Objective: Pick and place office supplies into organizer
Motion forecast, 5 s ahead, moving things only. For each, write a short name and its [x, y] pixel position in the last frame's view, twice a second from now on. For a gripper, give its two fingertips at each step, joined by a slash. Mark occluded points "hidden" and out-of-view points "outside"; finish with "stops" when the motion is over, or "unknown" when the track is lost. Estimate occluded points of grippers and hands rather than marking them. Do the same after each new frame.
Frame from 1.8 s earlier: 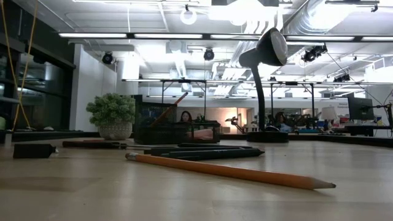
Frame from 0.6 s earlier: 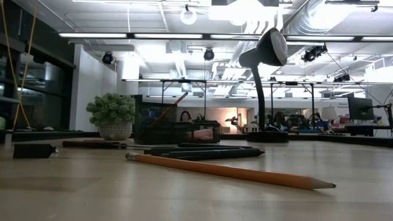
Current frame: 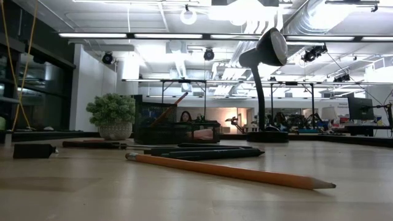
orange pencil: hidden hidden hidden hidden hidden [166, 79] [167, 97] [168, 108] stops
robot's left gripper: outside outside outside [184, 30]/[184, 30] [170, 73]/[170, 73] [171, 91]/[171, 91] [171, 91]/[172, 91] [177, 72]/[179, 70] [178, 25]/[178, 20] outside outside

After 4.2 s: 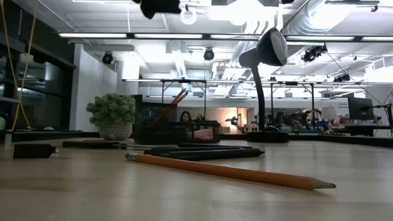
robot's left gripper: [180, 10]/[178, 3] outside outside outside outside outside outside outside outside outside outside
robot's right gripper: outside outside outside [128, 17]/[158, 46] [126, 78]/[152, 95] [118, 95]/[141, 106] [124, 115]/[150, 119] [136, 125]/[161, 129] [120, 137]/[147, 140] [115, 146]/[142, 148] [117, 158]/[140, 158]

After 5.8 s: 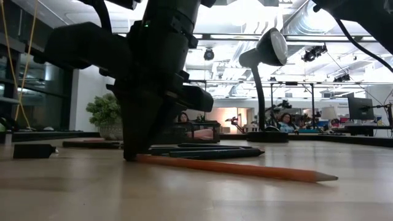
orange pencil: [233, 168] [252, 173] stops
robot's left gripper: outside outside outside outside outside outside [151, 81]/[125, 80] [154, 116]/[128, 117] [151, 136]/[126, 139] [148, 146]/[126, 150] [150, 144]/[129, 146]
robot's right gripper: [132, 176]/[134, 176] [136, 140]/[137, 140] [138, 123]/[138, 123] [216, 90]/[223, 95] outside/[391, 26] outside outside outside outside stops

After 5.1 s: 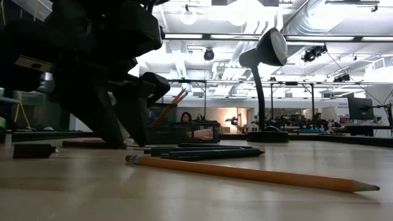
orange pencil: [252, 174] [252, 174] [252, 174] [251, 171] [249, 169] [240, 164] [223, 125] [207, 86] [190, 56] [173, 49] [156, 43]
robot's left gripper: [147, 144]/[125, 147] [152, 137]/[130, 141] [147, 154]/[125, 160] [146, 158]/[131, 162] [138, 160]/[136, 160] [129, 153]/[128, 153] [139, 111]/[139, 111] [155, 73]/[155, 73] [146, 57]/[146, 57] [139, 37]/[139, 37] [125, 28]/[125, 28]
robot's right gripper: outside outside outside outside outside outside outside outside outside outside/[334, 6] outside/[331, 7]

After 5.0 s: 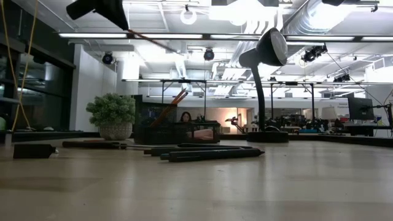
orange pencil: [155, 42] [149, 70] [145, 79] [145, 83] [145, 94] [143, 107] stops
robot's left gripper: [125, 29]/[125, 29] [129, 50]/[129, 50] [129, 50]/[129, 50] [135, 53]/[135, 53] [145, 58]/[139, 60] [148, 47]/[141, 52] [145, 24]/[141, 25] outside outside outside outside
robot's right gripper: outside/[330, 8] [330, 0]/[324, 9] outside/[322, 9] outside/[315, 7] outside/[316, 7] [281, 15]/[282, 18] [318, 61]/[315, 58] [324, 35]/[322, 35] [327, 42]/[326, 51] [349, 15]/[346, 34] outside/[338, 21]

